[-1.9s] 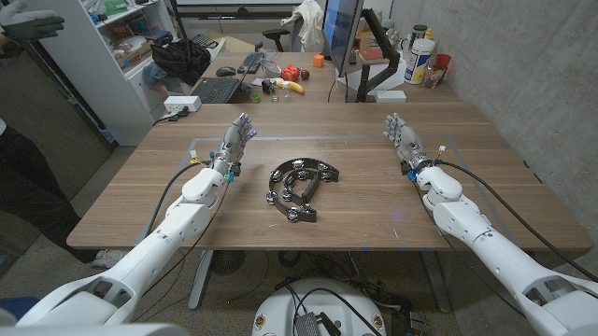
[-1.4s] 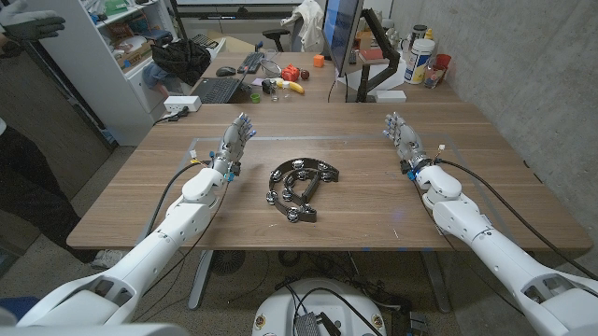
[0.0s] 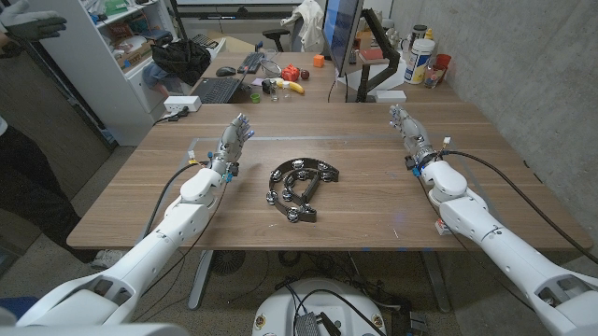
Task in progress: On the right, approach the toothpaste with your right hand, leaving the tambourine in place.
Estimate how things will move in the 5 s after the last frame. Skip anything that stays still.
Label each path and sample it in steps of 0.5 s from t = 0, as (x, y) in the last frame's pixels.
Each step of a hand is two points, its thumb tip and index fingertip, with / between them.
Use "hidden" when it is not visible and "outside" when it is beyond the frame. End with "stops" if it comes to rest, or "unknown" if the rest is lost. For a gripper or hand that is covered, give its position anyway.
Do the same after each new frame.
right robot hand: (391, 123)/(392, 107) (395, 119)/(395, 104) (399, 115)/(398, 100) (406, 111)/(404, 96) (414, 106)/(411, 92) (421, 103)/(417, 88) (426, 101)/(421, 86) (427, 100)/(421, 88) stops

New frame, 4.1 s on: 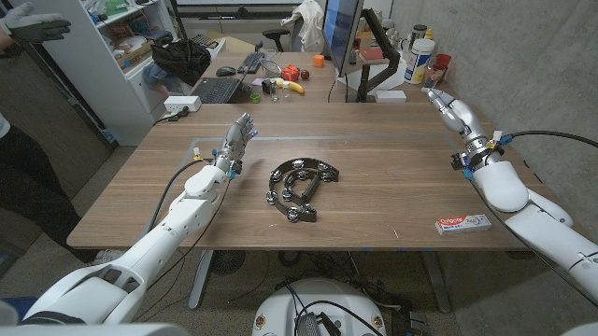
right robot hand: (430, 100)/(422, 90) (428, 100)/(421, 91) (426, 99)/(420, 92) (425, 99)/(420, 94) (427, 101)/(424, 95) (430, 103)/(427, 96) (435, 107)/(433, 100) (439, 111)/(438, 104) (442, 117)/(442, 109) (445, 123)/(446, 115) (445, 129)/(446, 119)

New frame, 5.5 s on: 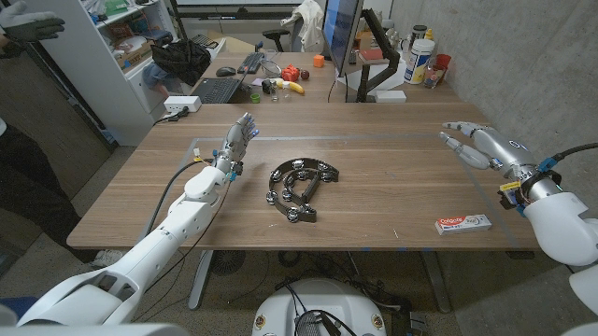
right robot hand: (440, 133)/(443, 125) (436, 138)/(440, 129) (435, 142)/(439, 133) (434, 147)/(437, 138) (433, 152)/(436, 143) (432, 156)/(435, 148) (431, 160)/(435, 152) (429, 164)/(433, 157) (426, 167)/(429, 159) (426, 170)/(429, 162) (426, 174)/(430, 167)

